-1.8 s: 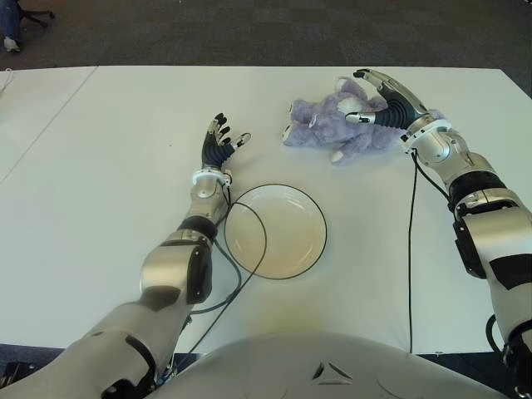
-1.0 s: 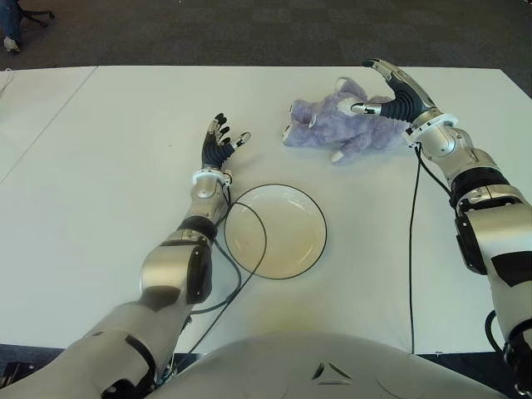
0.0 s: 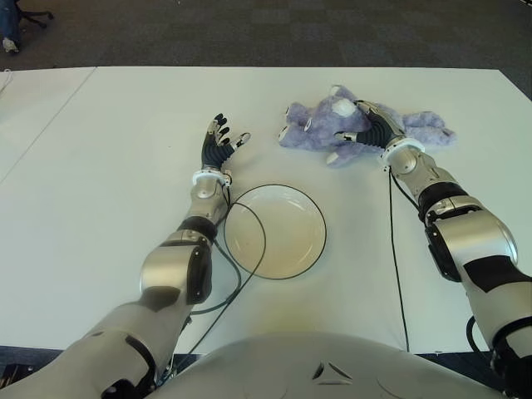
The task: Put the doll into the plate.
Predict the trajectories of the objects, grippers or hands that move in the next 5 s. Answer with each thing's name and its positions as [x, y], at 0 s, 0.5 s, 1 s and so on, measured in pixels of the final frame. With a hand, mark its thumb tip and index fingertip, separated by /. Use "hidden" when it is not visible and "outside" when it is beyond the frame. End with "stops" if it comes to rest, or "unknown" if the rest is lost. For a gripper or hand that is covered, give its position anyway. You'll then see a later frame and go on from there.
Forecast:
right robot hand: [336, 135]/[353, 102] [337, 133]/[355, 102] [337, 134]/[354, 102] [336, 135]/[353, 102] [337, 135]/[351, 103] [344, 132]/[354, 98] [363, 103]/[367, 69] [394, 64]/[386, 43] [414, 46]/[397, 35] [410, 53]/[394, 44] [380, 110]/[368, 87]

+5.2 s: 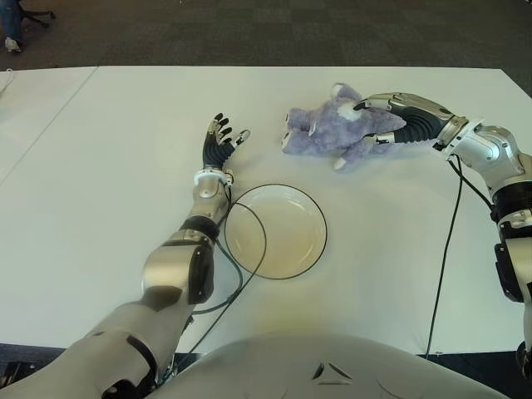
purple plush bunny doll: [359, 129] [358, 126] [358, 125] [358, 124] [358, 124] [358, 124] [360, 124] [363, 123] [364, 124] [368, 126] [381, 127]
left robot hand: [249, 131]/[221, 115] [247, 125]/[224, 112] [255, 110]/[231, 83] [260, 100]/[239, 61] [260, 106]/[250, 59] [276, 117]/[279, 67] [293, 130]/[301, 84] [309, 142]/[318, 104] [314, 143]/[320, 108] [309, 140]/[312, 106] [298, 140]/[300, 106]
right robot hand: [366, 137]/[355, 107] [363, 146]/[353, 106] [361, 145]/[353, 104] [360, 143]/[353, 100] [362, 139]/[355, 94] [365, 131]/[361, 79] [357, 126]/[359, 77] [341, 125]/[351, 86] [336, 127]/[351, 91] [341, 131]/[357, 95] [353, 133]/[373, 97]

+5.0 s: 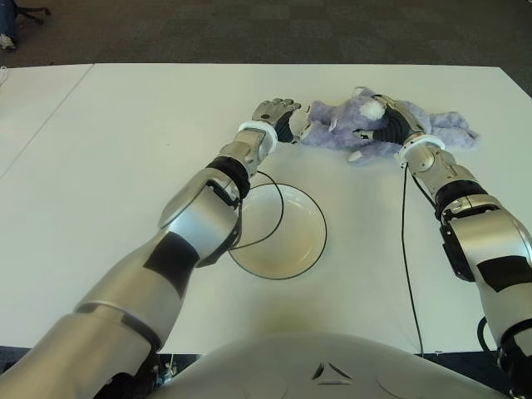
purple plush bunny doll: [381, 127] [357, 136] [354, 140] [354, 141] [356, 140] [359, 137] [363, 134] [368, 122] [369, 110] [367, 98] [363, 84]
left robot hand: [298, 140]/[300, 106] [294, 152]/[292, 126] [295, 151]/[291, 125] [296, 150]/[292, 126] [297, 149]/[292, 124] [300, 146]/[295, 122] [305, 142]/[302, 121] [311, 127]/[310, 105] [313, 112]/[316, 91] [313, 97]/[319, 76] [310, 81]/[317, 59]
right robot hand: [353, 133]/[373, 97] [327, 139]/[328, 101] [320, 143]/[323, 104] [319, 144]/[322, 106] [320, 140]/[326, 103] [323, 136]/[332, 99] [327, 132]/[337, 96] [337, 118]/[350, 81] [344, 105]/[360, 67] [350, 92]/[368, 52] [351, 81]/[369, 35]

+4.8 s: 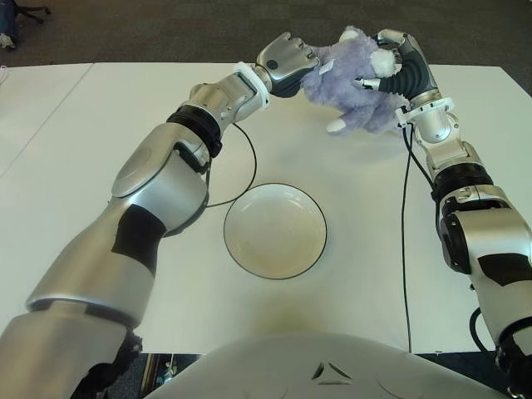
purple plush bunny doll: [365, 87] [359, 80] [346, 105] [334, 129] [330, 141] [326, 152] [326, 166] [322, 183] [310, 204] [305, 220] [309, 226]
left robot hand: [313, 82]/[319, 62] [306, 78]/[313, 56] [294, 101]/[301, 81] [283, 126]/[291, 106] [277, 134]/[287, 115] [271, 141]/[283, 124] [268, 145]/[280, 129] [257, 160]/[268, 143] [238, 184]/[247, 168] [234, 204]/[240, 184] [240, 209]/[246, 189]
right robot hand: [353, 82]/[372, 39] [347, 78]/[366, 29] [340, 111]/[352, 62] [335, 141]/[339, 89] [331, 152]/[332, 100] [327, 162]/[325, 110] [316, 170]/[317, 121] [301, 185]/[300, 139] [278, 200]/[273, 157] [269, 215]/[256, 176] [271, 222]/[257, 185]

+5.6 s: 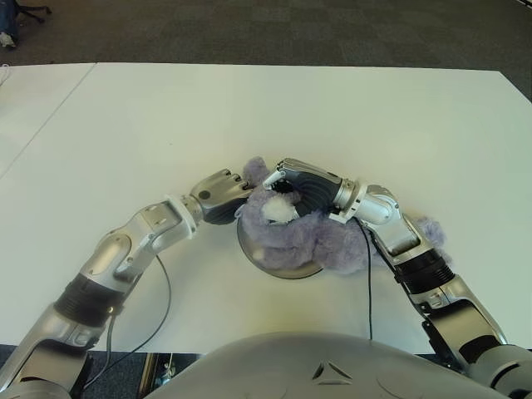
purple plush bunny doll: [317, 229] [320, 229] [313, 199] [315, 194] stops
white plate with dark rim: [288, 231] [292, 230] [281, 206] stops
left robot hand: [249, 209]/[254, 191] [251, 209]/[257, 190] [230, 195]/[244, 162] [238, 183]/[251, 146] [239, 168]/[250, 132] [224, 137]/[235, 104] [204, 97]/[213, 65] [196, 82]/[206, 50] [194, 83]/[203, 52] [192, 84]/[201, 53] [213, 81]/[216, 29]
right robot hand: [272, 223]/[267, 187] [273, 221]/[270, 186] [305, 196]/[273, 143] [324, 144]/[288, 88] [342, 113]/[307, 63] [376, 79]/[345, 44] [420, 35]/[394, 16] [436, 17]/[413, 4] [434, 18]/[410, 5] [431, 18]/[407, 6] [411, 27]/[400, 4]

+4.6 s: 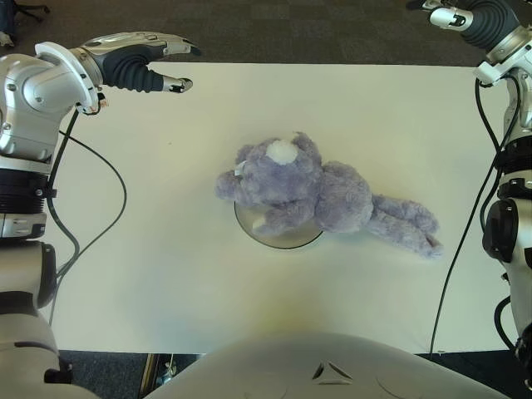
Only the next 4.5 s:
purple plush bunny doll: [316, 192] [316, 192] [316, 192] [315, 193] [314, 195] [315, 195] [316, 195] [315, 198] [313, 203] [311, 207]
left robot hand: [192, 84]/[200, 53] [219, 80]/[219, 22] [239, 97]/[215, 71] [237, 103]/[214, 82] [235, 109]/[212, 94] [235, 112]/[212, 98] [236, 117]/[213, 105] [238, 122]/[215, 110] [241, 125]/[218, 111] [244, 127]/[221, 113]
right robot hand: [431, 17]/[407, 6] [406, 30]/[398, 3] [358, 84]/[371, 63] [353, 93]/[367, 78] [347, 102]/[362, 93] [348, 107]/[362, 99] [351, 108]/[364, 99] [344, 114]/[358, 104] [333, 122]/[350, 111] [322, 131]/[343, 117]

